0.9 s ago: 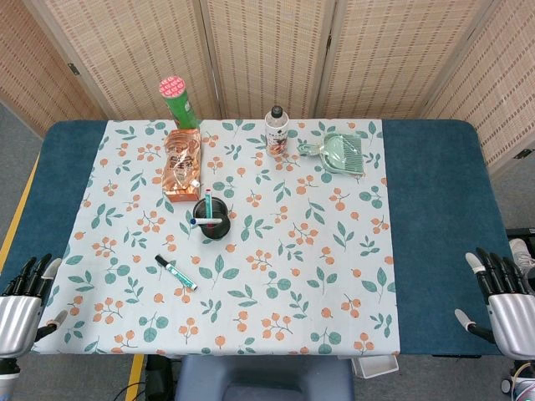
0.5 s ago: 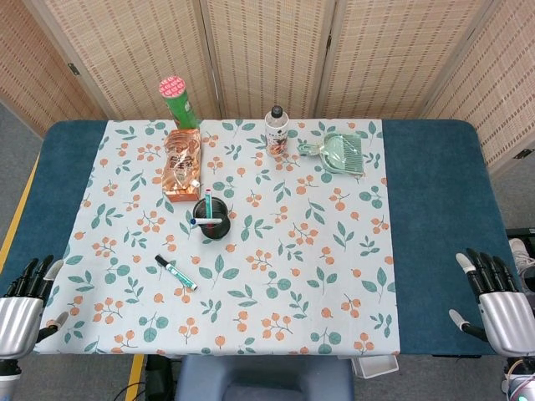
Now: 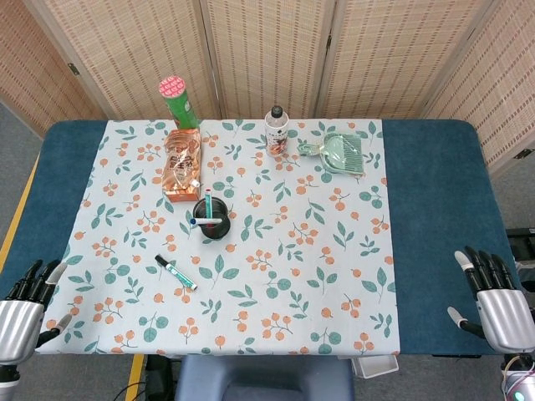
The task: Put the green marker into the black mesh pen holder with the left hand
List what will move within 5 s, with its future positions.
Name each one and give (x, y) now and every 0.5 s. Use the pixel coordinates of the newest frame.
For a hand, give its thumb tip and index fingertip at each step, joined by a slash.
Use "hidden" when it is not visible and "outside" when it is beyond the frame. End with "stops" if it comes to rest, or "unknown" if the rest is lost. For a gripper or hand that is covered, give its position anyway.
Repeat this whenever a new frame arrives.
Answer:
green marker with black cap: (176, 272) (176, 272) (176, 272) (176, 272) (176, 273) (174, 274) (173, 261) (177, 211) (202, 184) (210, 190) (218, 203)
left hand: (70, 316)/(66, 263) (114, 300)/(127, 261) (150, 291)/(169, 263) (162, 281)/(181, 261) (168, 282)/(187, 266) (170, 280)/(186, 267) (172, 268)/(179, 255) (183, 216)/(176, 200) (207, 189)/(195, 171) (216, 193)/(204, 176) (226, 203)/(218, 175)
right hand: (449, 308)/(456, 252) (439, 303)/(441, 248) (437, 300)/(437, 246) (439, 296)/(441, 242) (443, 293)/(446, 239) (444, 291)/(448, 238) (443, 292)/(445, 239) (442, 292)/(445, 239) (446, 293)/(450, 239) (451, 294)/(455, 240) (453, 295)/(458, 241)

